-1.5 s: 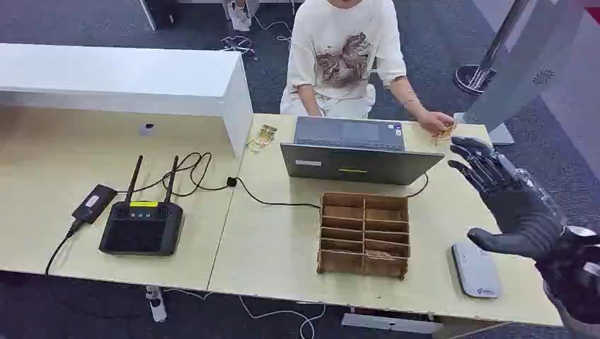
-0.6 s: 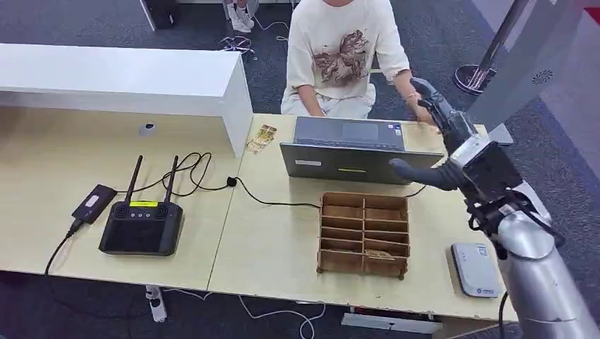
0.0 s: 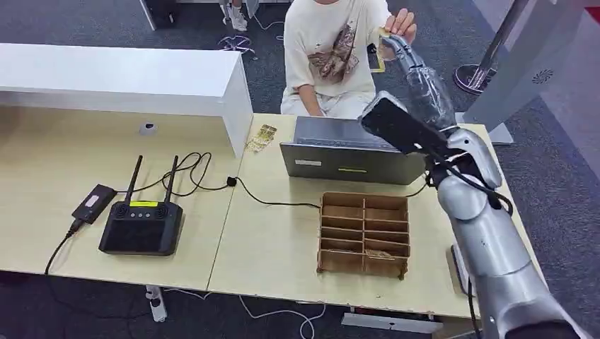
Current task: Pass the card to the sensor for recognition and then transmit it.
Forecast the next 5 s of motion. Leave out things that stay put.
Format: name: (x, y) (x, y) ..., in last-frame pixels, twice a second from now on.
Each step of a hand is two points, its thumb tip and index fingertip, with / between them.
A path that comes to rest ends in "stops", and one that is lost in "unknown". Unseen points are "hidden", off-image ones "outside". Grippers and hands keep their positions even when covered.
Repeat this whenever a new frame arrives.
yellow patterned card: (382, 44) (386, 56) (390, 68) (393, 74) (397, 76) (404, 70) (413, 61) (413, 54) (400, 47) (415, 56) (428, 76)
robot hand: (380, 109)/(382, 37) (388, 98)/(396, 33) (395, 87)/(410, 29) (399, 82)/(411, 42) (401, 82)/(404, 66) (408, 76)/(411, 64) (417, 69)/(420, 56) (418, 62)/(421, 48) (406, 55)/(408, 40) (421, 63)/(422, 48) (433, 82)/(434, 70)
human hand on the right: (384, 34)/(400, 12) (382, 47)/(396, 36) (380, 59)/(392, 59) (382, 69)/(392, 73) (386, 77)/(395, 81) outside outside outside outside outside outside

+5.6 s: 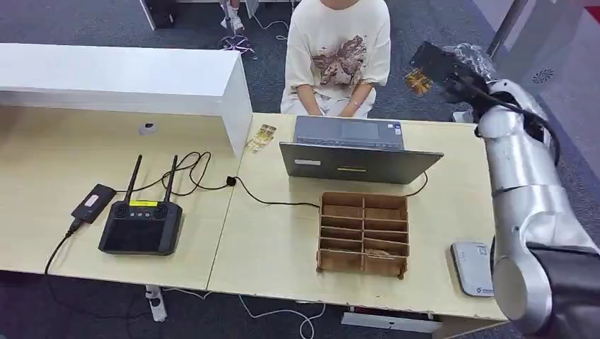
yellow patterned card: (427, 79) (503, 77) (546, 135) (547, 209) (542, 248) (532, 271) (516, 271) (505, 269) (498, 267) (492, 261) (485, 257)
robot hand: (441, 81)/(444, 68) (516, 79)/(532, 67) (557, 140)/(575, 132) (560, 212)/(575, 204) (554, 251)/(569, 243) (543, 273)/(558, 265) (527, 273)/(540, 266) (515, 271)/(526, 265) (507, 268)/(517, 261) (502, 262)/(511, 256) (495, 257)/(504, 251)

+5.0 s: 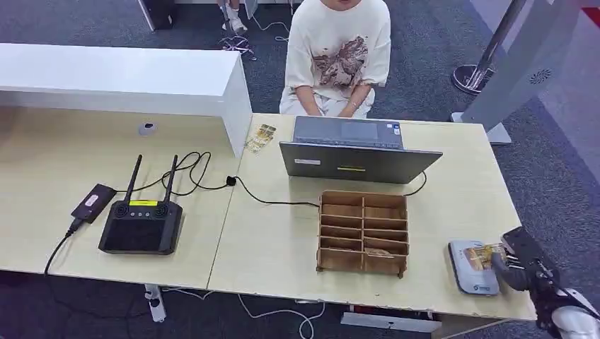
yellow patterned card: (485, 257) (503, 239) (521, 193) (503, 146) (483, 101) (455, 71) (426, 73) (431, 93) (436, 113) (436, 127) (429, 129)
robot hand: (495, 257)/(504, 251) (514, 241)/(525, 235) (532, 194)/(545, 189) (516, 148)/(524, 140) (494, 105)/(498, 93) (462, 77)/(462, 62) (429, 71)/(431, 49) (432, 67)/(439, 33) (434, 64)/(446, 16) (444, 82)/(464, 27) (465, 132)/(497, 80)
human hand on the right: outside outside outside outside outside (377, 65)/(370, 72) (417, 72)/(418, 83) (428, 92)/(431, 104) (440, 112)/(444, 125) (444, 125)/(449, 139) (437, 127)/(442, 142)

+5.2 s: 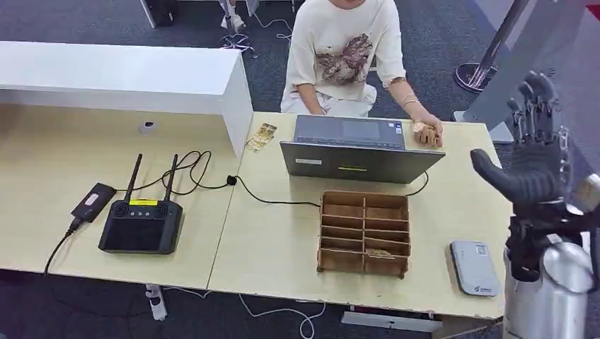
robot hand: (473, 153)/(511, 101) (452, 217)/(484, 158) (431, 281)/(458, 216) (395, 310)/(425, 241) (381, 279)/(426, 220) (400, 265)/(442, 213) (421, 261)/(458, 212) (383, 262)/(397, 210) (386, 266)/(394, 215) (389, 270)/(392, 220) (388, 271)/(390, 224)

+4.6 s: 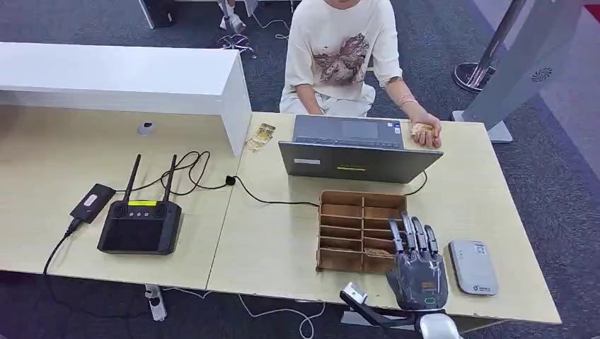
yellow patterned card: (380, 257) (380, 257) (380, 257) (380, 257) (380, 257) (380, 257) (380, 257) (379, 255) (379, 253) (381, 243) (386, 238)
robot hand: (390, 271)/(392, 221) (387, 271)/(390, 225) (389, 266)/(393, 227) (388, 263)/(390, 237) (385, 263)/(386, 243) (384, 263)/(383, 244) (383, 262)/(381, 245) (383, 261)/(381, 249) (383, 259)/(381, 250) (388, 254)/(387, 245) (397, 252)/(397, 243)

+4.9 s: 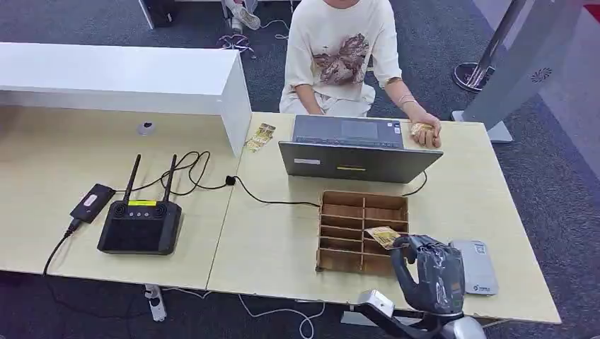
yellow patterned card: (423, 130) (423, 130) (423, 130) (423, 130) (423, 130) (423, 130) hidden hidden hidden hidden (412, 107)
yellow patterned card: (385, 238) (386, 238) (386, 220) (385, 202) (384, 177) (389, 136) (400, 107) (402, 93) (404, 92) (409, 92) (409, 101)
robot hand: (396, 251)/(397, 243) (403, 254)/(401, 245) (401, 241)/(400, 232) (398, 227)/(398, 218) (394, 201)/(392, 192) (395, 152)/(393, 144) (403, 114)/(403, 103) (403, 97)/(402, 84) (406, 96)/(403, 83) (413, 102)/(412, 77) (427, 95)/(439, 41)
human hand on the right: (432, 126)/(438, 145) (432, 126)/(438, 145) (432, 126)/(438, 145) (432, 126)/(438, 145) (432, 126)/(438, 145) (432, 126)/(438, 143) (432, 126)/(437, 142) (427, 116)/(429, 130) (417, 100)/(416, 113) (411, 90)/(407, 103) (415, 99)/(413, 112)

